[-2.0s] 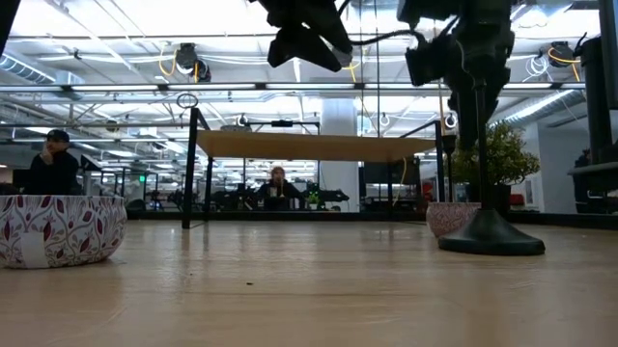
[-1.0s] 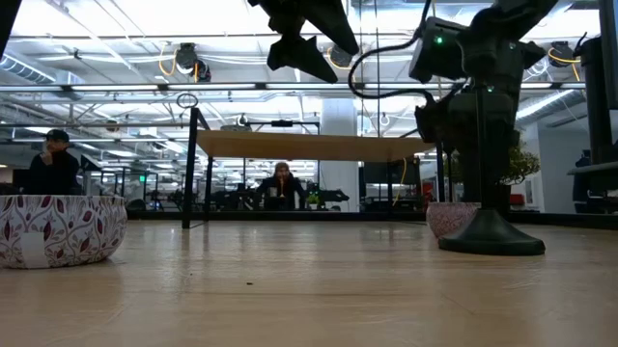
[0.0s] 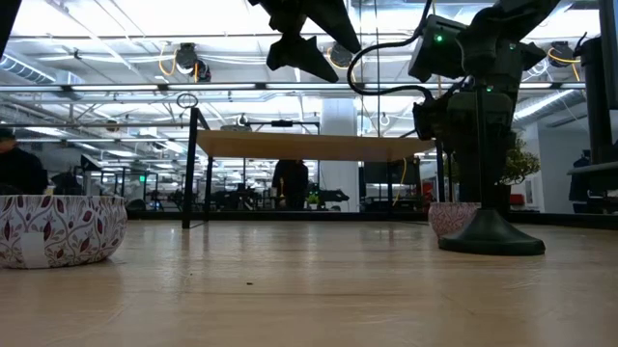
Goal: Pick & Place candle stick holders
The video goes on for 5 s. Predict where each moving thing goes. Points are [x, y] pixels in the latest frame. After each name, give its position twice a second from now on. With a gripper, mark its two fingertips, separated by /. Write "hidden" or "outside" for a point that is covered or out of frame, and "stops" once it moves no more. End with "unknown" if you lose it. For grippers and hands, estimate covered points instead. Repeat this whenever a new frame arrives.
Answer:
pink patterned candle tin: [457, 221] [469, 214] [445, 175] [418, 132] [406, 102] [394, 73] [389, 62] [384, 57] [380, 60] [377, 62] [363, 65]
robot's left gripper: [337, 81]/[357, 52] [337, 81]/[357, 52] [338, 80]/[357, 52] [338, 81]/[355, 55] [352, 78]/[373, 43] [389, 94]/[416, 47] [395, 88]/[419, 39] [393, 89]/[417, 43] [394, 87]/[412, 55] [390, 91]/[408, 61] [385, 94]/[403, 66]
robot's right gripper: [462, 220]/[464, 223] [466, 230]/[467, 231] [454, 218]/[454, 218] [400, 112]/[400, 112] [388, 99]/[388, 99] [389, 97]/[389, 97] [388, 93]/[388, 93] [382, 88]/[382, 88] stops

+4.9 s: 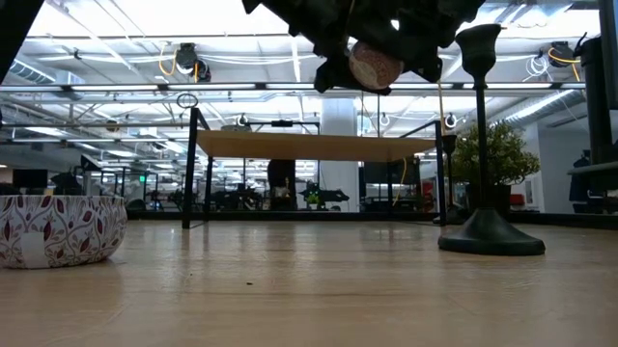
pink patterned candle tin: [376, 63] [312, 73] [254, 97] [228, 125] stops
white floral candle tin: [56, 231] [56, 231] [56, 231] [56, 231] [56, 231] [56, 231] [56, 231] [56, 231] [56, 231] [58, 231] [84, 211]
robot's left gripper: [388, 93]/[407, 63] [328, 85]/[350, 72] [251, 106]/[278, 104] [248, 108]/[268, 103] [254, 21]/[268, 6] [200, 19]/outside [115, 58]/[122, 38] [78, 151]/[91, 126] [124, 181]/[119, 171] [120, 214]/[94, 213] [133, 231]/[120, 230]
robot's right gripper: [381, 85]/[381, 87] [405, 64]/[406, 71] [416, 85]/[417, 91] [411, 80]/[412, 87] [409, 79]/[411, 86] [408, 82]/[408, 87] [408, 80]/[409, 85] [418, 75]/[419, 80] [419, 75]/[419, 80] [426, 82]/[425, 87] [426, 83]/[426, 88]

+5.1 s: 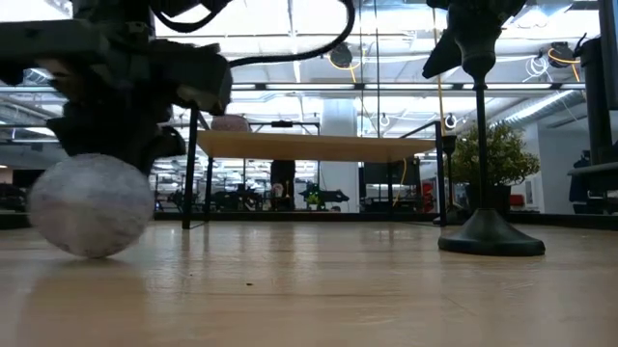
white floral candle tin: [91, 205] [86, 205] [74, 205] [68, 202] [81, 188] [161, 137] [240, 86] [270, 106] [266, 126] [262, 131] [262, 131]
robot's left gripper: [127, 233]/[123, 232] [117, 230]/[116, 230] [107, 227]/[106, 226] [104, 229]/[90, 222] [105, 225]/[104, 224] [194, 146]/[194, 146] [265, 59]/[265, 59] [266, 108]/[266, 108] [261, 127]/[261, 127] [258, 128]/[259, 128] [262, 96]/[269, 95]

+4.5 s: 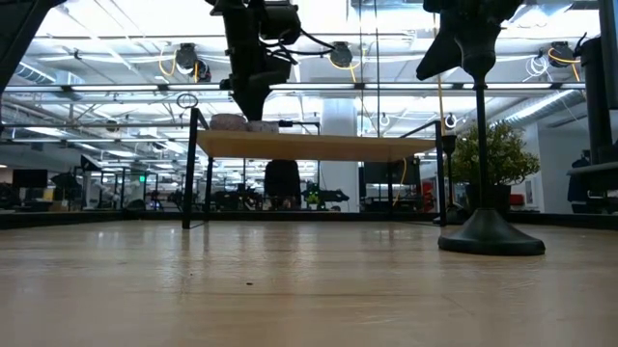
black candlestick holder: hidden hidden hidden hidden hidden hidden hidden hidden hidden [21, 92] [201, 53]
robot's left gripper: [258, 128]/[259, 128] [262, 96]/[269, 95] outside outside outside outside outside outside outside outside outside
robot's right gripper: [419, 85]/[420, 89] [419, 85]/[420, 89] [421, 86]/[421, 90] [420, 85]/[420, 89] [420, 85]/[420, 89] [420, 85]/[420, 89] [418, 84]/[419, 88] [419, 84]/[419, 88] [415, 81]/[416, 85] [392, 31]/[390, 38] outside

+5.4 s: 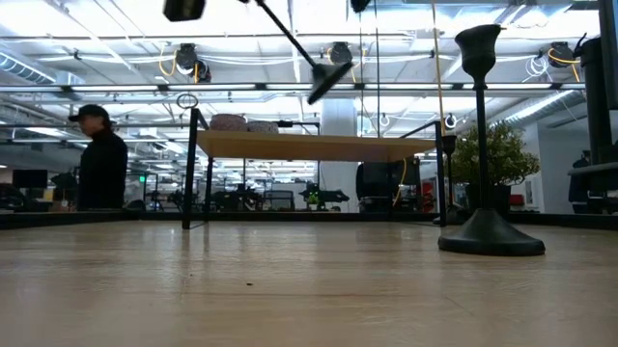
black candlestick holder: [295, 41] [325, 45] [335, 49] [343, 44] [343, 44] [342, 46] [336, 52] [344, 73] [365, 101] [372, 114] [370, 116]
robot's left gripper: outside [281, 7]/[282, 5] [289, 13]/[290, 11] [297, 5]/[297, 3] [295, 7]/[296, 5] [288, 18]/outside [260, 5]/outside [205, 35]/[218, 12] stops
robot's right gripper: outside [299, 20]/[298, 34] [306, 42]/[306, 51] [307, 45]/[307, 54] [308, 51]/[308, 52] [310, 55]/[310, 56] [311, 66]/[311, 66] [320, 62]/[320, 62] [354, 104]/[354, 104] [363, 116]/[363, 116] [362, 121]/[363, 121]

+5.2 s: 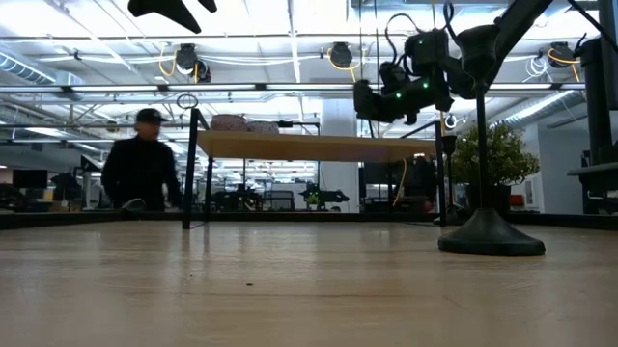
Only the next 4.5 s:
robot's right gripper: [362, 123]/[363, 123] [360, 129]/[364, 130] [358, 127]/[367, 129] [356, 117]/[370, 121] [357, 114]/[375, 117] [373, 106]/[391, 110] [404, 109]/[420, 114] [437, 122]/[458, 126] [443, 129]/[466, 137] [445, 131]/[470, 141]

